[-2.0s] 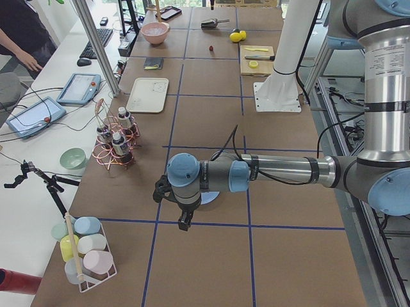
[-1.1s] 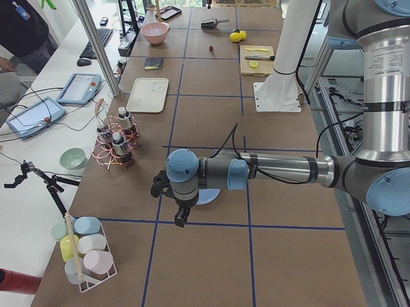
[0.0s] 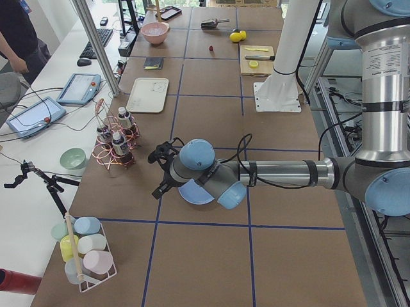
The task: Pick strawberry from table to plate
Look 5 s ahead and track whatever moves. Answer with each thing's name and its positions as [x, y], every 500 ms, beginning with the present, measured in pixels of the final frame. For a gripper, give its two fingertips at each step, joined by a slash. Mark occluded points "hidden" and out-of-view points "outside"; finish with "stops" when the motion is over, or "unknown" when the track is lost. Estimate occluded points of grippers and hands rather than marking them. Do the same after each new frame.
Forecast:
blue plate: [199, 185] [199, 185] [199, 185] [199, 185] [199, 185] [201, 166] [205, 142] [208, 123] [210, 104] [211, 93] [211, 93]
robot's left gripper: [158, 194]/[175, 178] [176, 210]/[189, 193] [186, 214]/[192, 201] [192, 212]/[197, 200] [195, 208]/[199, 200] [196, 192]/[197, 191] [196, 153]/[196, 152] [199, 114]/[199, 113] [206, 104]/[206, 103] stops

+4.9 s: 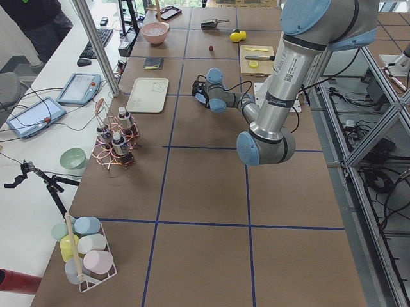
robot's left gripper: [207, 105]/[207, 105] [207, 108]/[209, 100] [198, 110]/[203, 98] [167, 121]/[178, 110] [159, 171]/[168, 154] [172, 215]/[182, 193] [180, 225]/[190, 203] [178, 223]/[188, 202] stops
robot's right gripper: [204, 10]/[204, 5] [204, 10]/[204, 5] [203, 9]/[202, 4] [200, 9]/[198, 6] [201, 13]/[199, 10] [203, 16]/[201, 13] [204, 30]/[203, 25] [208, 43]/[206, 37] [210, 50]/[208, 44] stops

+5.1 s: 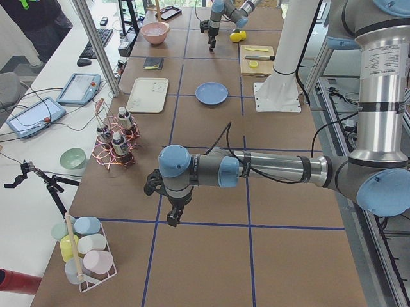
red strawberry: [211, 48] [211, 48] [210, 53] [209, 63] [209, 74] [212, 87] [213, 93] stops
robot's left gripper: [177, 222]/[188, 201] [177, 222]/[188, 200] [177, 222]/[188, 200] [177, 221]/[187, 200] [175, 220]/[186, 199] [175, 221]/[186, 199] [176, 221]/[186, 200] [176, 221]/[186, 200] [176, 221]/[186, 200] [176, 222]/[187, 200] [183, 229]/[192, 207]
robot's right gripper: [211, 53]/[210, 46] [210, 53]/[209, 48] [209, 53]/[208, 50] [206, 61]/[206, 58] [205, 79]/[206, 76] [208, 93]/[209, 90] [208, 95]/[209, 92] [208, 95]/[209, 92] [208, 95]/[209, 91] [199, 85]/[200, 77] [183, 48]/[183, 40]

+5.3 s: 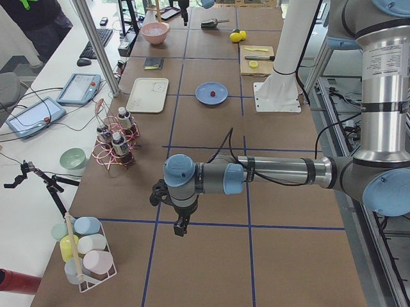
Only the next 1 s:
robot's right gripper: [186, 27]/[184, 20] [201, 6]/outside [204, 3]/outside

